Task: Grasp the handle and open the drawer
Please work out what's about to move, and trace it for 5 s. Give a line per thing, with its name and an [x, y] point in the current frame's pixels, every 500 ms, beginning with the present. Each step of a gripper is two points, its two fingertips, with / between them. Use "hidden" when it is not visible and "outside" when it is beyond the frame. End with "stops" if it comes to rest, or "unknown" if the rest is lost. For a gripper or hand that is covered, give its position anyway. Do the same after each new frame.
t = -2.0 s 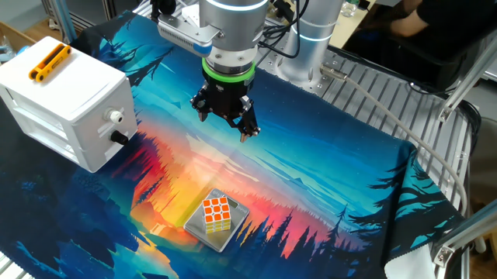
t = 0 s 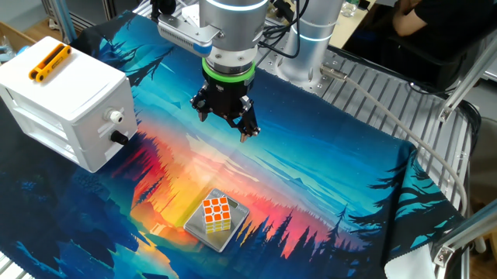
gripper: [243, 138]/[205, 118] [242, 138]/[207, 119] [231, 138]/[217, 125] [225, 132]/[223, 131] [222, 131]/[222, 131] [205, 134]/[205, 134] [183, 133]/[183, 133] [167, 130]/[167, 130] [153, 129]/[154, 126] [135, 128]/[136, 126] [127, 128]/[130, 124]

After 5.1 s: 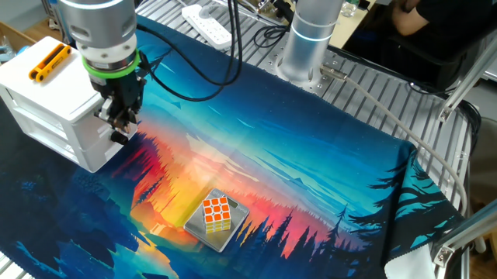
gripper: [126, 128]/[131, 122] [125, 127]/[131, 121] [125, 127]/[130, 121] [126, 126]/[132, 119] [124, 128]/[130, 121] [126, 127]/[132, 120] [125, 128]/[135, 118] [121, 130]/[127, 124] [120, 129]/[133, 118] [112, 132]/[125, 121] [104, 126]/[119, 116]

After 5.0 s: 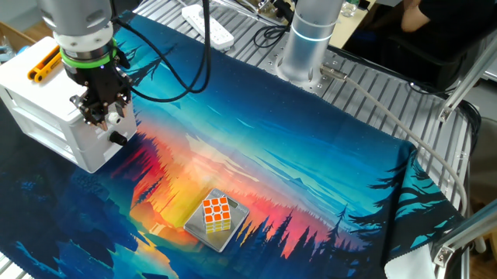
white drawer with white knob: [69, 94] [70, 93] [70, 93] [70, 93] [71, 93] [71, 93] [71, 93] [75, 94] [79, 94] [82, 96] [84, 97]
gripper: [104, 126]/[118, 116] [113, 122]/[127, 112] [105, 127]/[120, 117] [108, 125]/[122, 115] [111, 124]/[118, 118] [111, 123]/[119, 117] [112, 124]/[120, 118] [119, 126]/[127, 120] [120, 130]/[127, 124] [126, 132]/[134, 126] [127, 133]/[135, 126]

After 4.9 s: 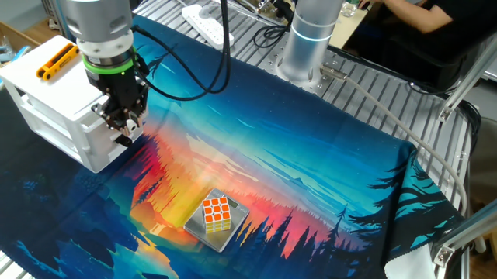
gripper: [127, 132]/[134, 126] [124, 135]/[137, 125] [117, 139]/[141, 120] [116, 139]/[142, 118] [120, 138]/[139, 119] [116, 141]/[141, 118] [117, 140]/[142, 116] [120, 141]/[140, 120] [120, 141]/[137, 123] [121, 140]/[139, 122] [123, 138]/[136, 125]

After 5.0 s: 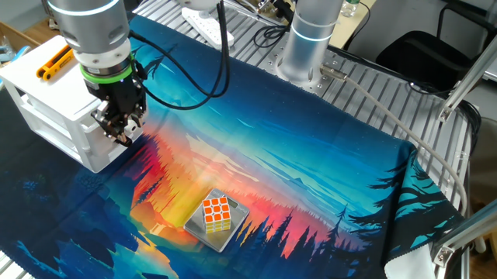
white drawer with white knob: [85, 98] [85, 98] [84, 98] [84, 98] [85, 98] [87, 98] [91, 100] [93, 100] [94, 101] [96, 103] [98, 105]
gripper: [123, 137]/[136, 125] [122, 136]/[134, 125] [123, 136]/[135, 124] [126, 134]/[133, 127] [128, 133]/[135, 126] [131, 134]/[138, 128] [135, 137]/[142, 130] [137, 136]/[145, 130] [138, 136]/[145, 130] [139, 138]/[147, 131] [143, 140]/[150, 133]

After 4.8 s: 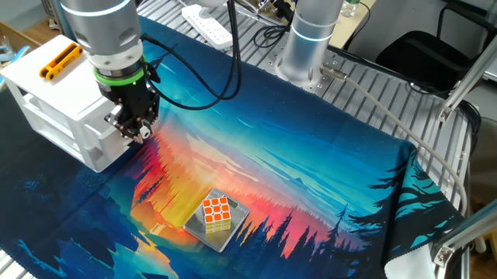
white drawer with white knob: [96, 104] [101, 107] [105, 109] [109, 110] [112, 111] [114, 113] [118, 114] [124, 116] [128, 117] [131, 118] [134, 120]
white plastic drawer cabinet: [77, 102] [78, 101] [79, 101] [82, 100] [84, 100] [84, 100] [86, 100] [89, 100] [90, 100] [93, 100] [95, 100]
yellow utility knife: [61, 61] [62, 61] [64, 60] [67, 60] [69, 60] [69, 60] [71, 60] [74, 60] [76, 60] [79, 60] [82, 60]
gripper: [140, 139]/[148, 132] [145, 141]/[152, 134] [150, 143]/[158, 136] [155, 145]/[162, 138] [157, 146]/[164, 139] [160, 146]/[168, 140] [165, 149]/[173, 142] [170, 150]/[177, 143] [176, 150]/[183, 144] [178, 153]/[185, 146] [182, 153]/[189, 147]

